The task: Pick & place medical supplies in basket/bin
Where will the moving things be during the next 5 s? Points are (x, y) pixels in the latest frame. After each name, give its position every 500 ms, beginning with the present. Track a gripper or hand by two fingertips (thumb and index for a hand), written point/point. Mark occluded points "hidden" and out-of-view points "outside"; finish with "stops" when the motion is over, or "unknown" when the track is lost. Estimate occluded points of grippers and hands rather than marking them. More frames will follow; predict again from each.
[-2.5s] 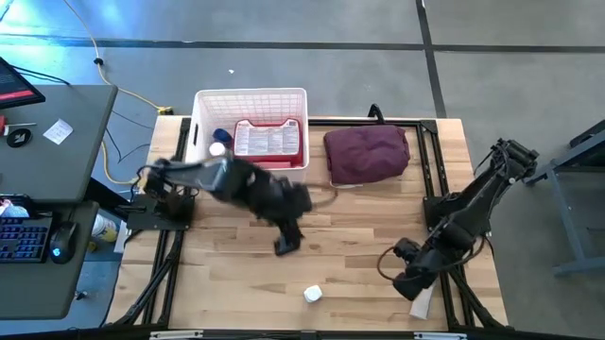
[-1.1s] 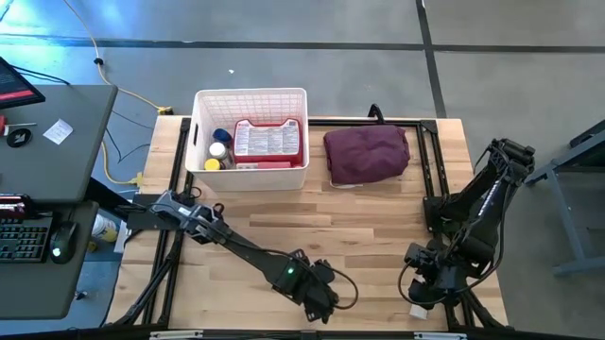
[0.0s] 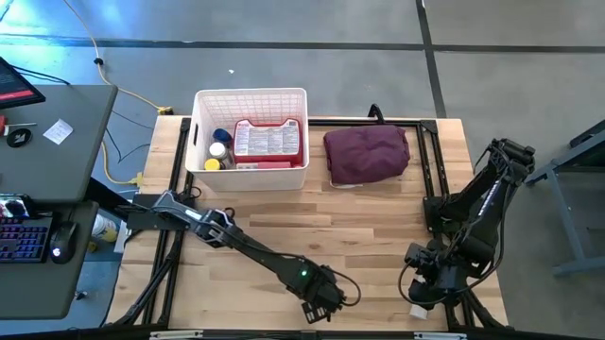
human hand: outside outside outside outside outside outside (168, 337)/(158, 323) (171, 336)/(165, 313) (169, 336)/(166, 309) (167, 336)/(163, 308) (166, 337)/(161, 310)
robot's left gripper: (305, 283)/(313, 302) (306, 286)/(311, 298) (302, 284)/(308, 296) (302, 251)/(307, 264) (292, 173)/(298, 186) (258, 122)/(262, 134) (223, 113)/(227, 123) (225, 114)/(227, 125) (222, 119)/(223, 131) (221, 117)/(223, 131) (219, 108)/(222, 129)
robot's right gripper: (411, 291)/(417, 275) (411, 291)/(417, 275) (411, 291)/(417, 275) (409, 291)/(415, 276) (391, 277)/(400, 264) (374, 263)/(386, 254) (366, 252)/(379, 245) (358, 245)/(370, 241) (355, 243)/(367, 238) (356, 246)/(368, 241) (358, 250)/(370, 245)

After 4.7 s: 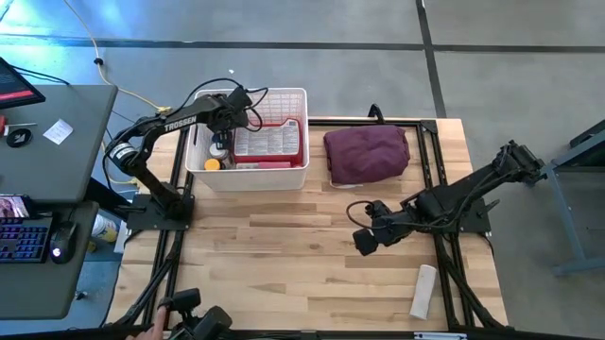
robot's left gripper: (221, 115)/(223, 132) (220, 104)/(224, 125) (232, 92)/(242, 107) (266, 110)/(274, 122) (280, 155)/(287, 169) (287, 181)/(296, 194) (292, 178)/(301, 191) (292, 178)/(301, 193) (288, 183)/(296, 199) stops
robot's right gripper: (357, 248)/(369, 243) (358, 250)/(370, 245) (383, 271)/(395, 263) (411, 287)/(420, 274) (431, 298)/(417, 281) (437, 299)/(421, 286) (437, 297)/(420, 285) (417, 293)/(404, 279) (434, 306)/(420, 293) (430, 304)/(417, 289) (394, 279)/(389, 268)

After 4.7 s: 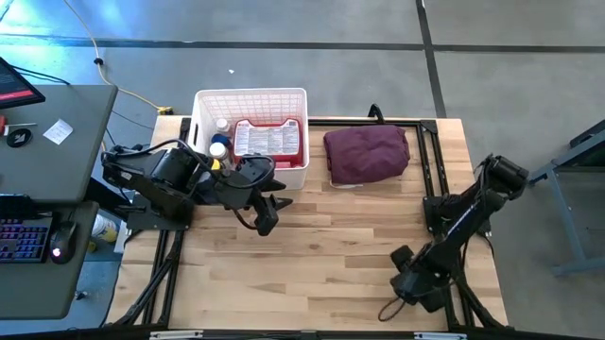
white gauze roll: hidden (393, 263) (392, 263) (390, 263) hidden hidden (358, 233) (306, 154) (264, 125) (254, 137) (257, 145)
robot's left gripper: (285, 186)/(293, 201) (286, 185)/(294, 201) (287, 185)/(295, 201) (287, 185)/(295, 201) (287, 186)/(294, 202) (286, 185)/(293, 202) (258, 128)/(269, 146) (239, 93)/(253, 111) (226, 102)/(232, 123) (231, 115)/(236, 135) (237, 122)/(240, 143)
robot's right gripper: (418, 296)/(408, 281) (387, 269)/(384, 259) (385, 261)/(384, 243) (390, 275)/(388, 255) (386, 274)/(384, 255) (383, 268)/(383, 256) (353, 247)/(355, 239) (299, 162)/(303, 153) (252, 127)/(255, 119) (251, 143)/(254, 136) (259, 156)/(262, 149)

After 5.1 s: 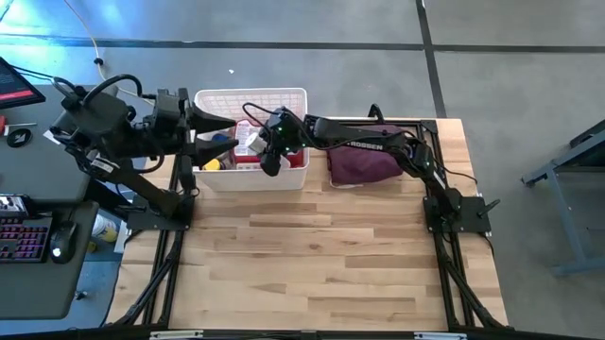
white gauze roll: (258, 145) (256, 147) (251, 153) (249, 154) (249, 154) (249, 154) (249, 154) (249, 156) stops
robot's left gripper: (237, 122)/(240, 142) (224, 120)/(226, 140) (215, 113)/(218, 131) (216, 114)/(220, 132) (217, 114)/(220, 133) (206, 92)/(218, 102) (236, 108)/(237, 109) (243, 136)/(244, 136) (266, 145)/(267, 145) (247, 122)/(248, 123) (265, 151)/(265, 152)
robot's right gripper: (258, 156)/(261, 148) (258, 163)/(263, 152) (256, 161)/(261, 151) (256, 138)/(262, 129) (245, 116)/(250, 111) (250, 119)/(254, 112) (294, 112)/(297, 103) (325, 105)/(329, 95) (331, 114)/(334, 103) stops

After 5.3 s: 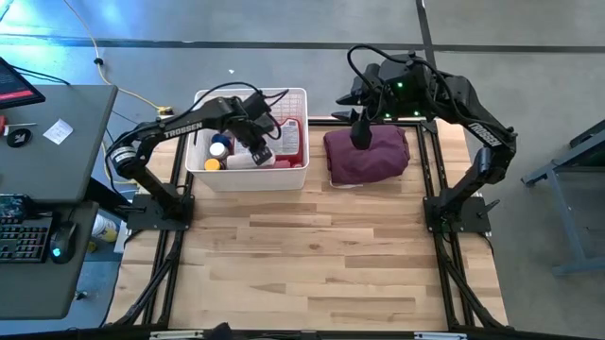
white gauze roll: (251, 161) (246, 163) (242, 166) (238, 169) (240, 168) (241, 166) (243, 163) (244, 160) hidden (245, 159) (245, 159)
robot's left gripper: (265, 150)/(266, 152) (269, 137)/(271, 139) (267, 158)/(269, 161) (261, 164)/(262, 165) (267, 156)/(270, 160) (282, 140)/(283, 142) (267, 191)/(267, 193) (257, 185)/(257, 188) (260, 182)/(261, 185) (266, 180)/(266, 182) (257, 184)/(258, 185)
robot's right gripper: (332, 115)/(336, 105) (333, 114)/(337, 104) (334, 114)/(337, 103) (335, 109)/(339, 98) (338, 110)/(342, 100) (353, 122)/(354, 120) (352, 127)/(353, 126) (353, 143)/(353, 143) (361, 147)/(361, 147) (366, 154)/(366, 153) (384, 173)/(384, 173)

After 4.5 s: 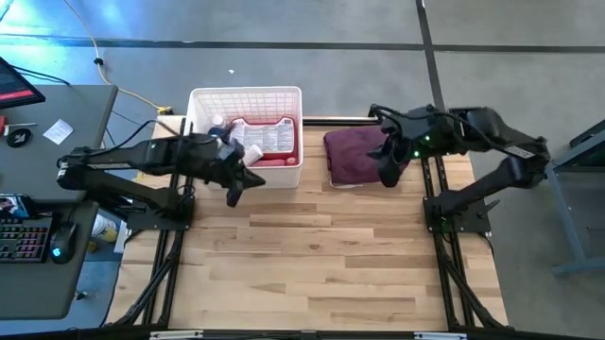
robot's left gripper: (266, 180)/(266, 182) (257, 184)/(258, 185) (256, 183)/(256, 184) (251, 182)/(250, 183) (251, 189)/(251, 189) (250, 193)/(250, 193) (251, 195)/(251, 197) (251, 211)/(248, 219) (252, 207)/(250, 215) (252, 207)/(250, 215) (246, 207)/(244, 215)
robot's right gripper: (366, 154)/(366, 153) (384, 173)/(384, 173) (402, 173)/(402, 173) (390, 180)/(390, 180) (377, 185)/(377, 185) (376, 188)/(376, 188) (376, 193)/(376, 193) stops

